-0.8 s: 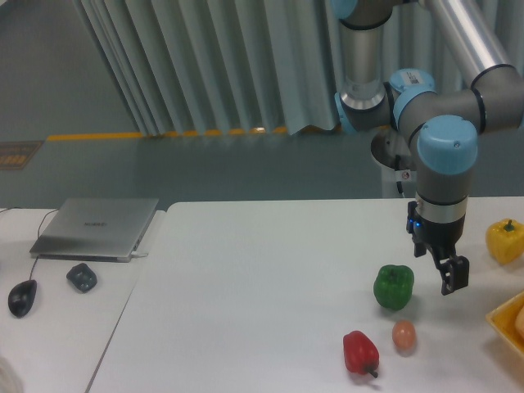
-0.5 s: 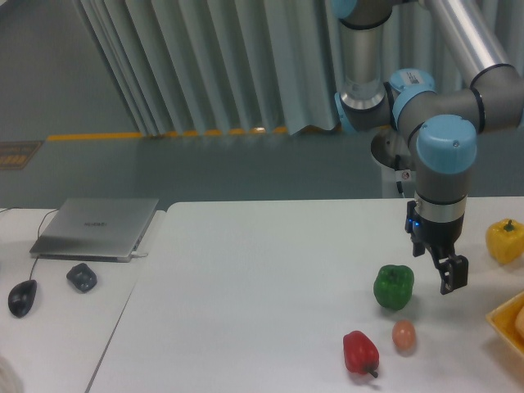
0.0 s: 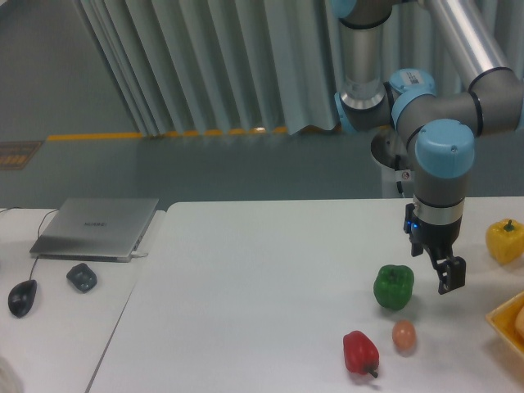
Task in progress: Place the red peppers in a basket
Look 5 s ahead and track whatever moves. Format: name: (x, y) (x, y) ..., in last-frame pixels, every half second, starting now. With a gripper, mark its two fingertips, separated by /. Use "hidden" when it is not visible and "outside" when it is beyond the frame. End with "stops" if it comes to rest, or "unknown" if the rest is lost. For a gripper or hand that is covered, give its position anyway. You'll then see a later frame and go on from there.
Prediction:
gripper: (443, 291)/(417, 257) (450, 300)/(423, 268) (462, 303)/(427, 274) (450, 316)/(403, 297) (424, 324)/(374, 316) (418, 333)/(368, 328) (413, 335)/(364, 329) (400, 340)/(352, 336) (392, 345)/(345, 341) (379, 351)/(333, 345) (380, 352)/(334, 345)

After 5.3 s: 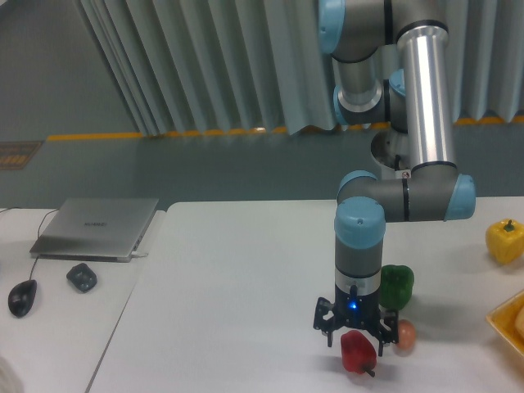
red bell pepper: (359, 352) (359, 353) (362, 353) (375, 343) (405, 321) (460, 300) (519, 292) hidden hidden hidden hidden
gripper: (380, 353)/(335, 345) (382, 355)/(337, 347) (379, 357)/(350, 352) (391, 347)/(362, 342) (423, 323)/(394, 311) (470, 303)/(445, 286) outside outside outside outside outside

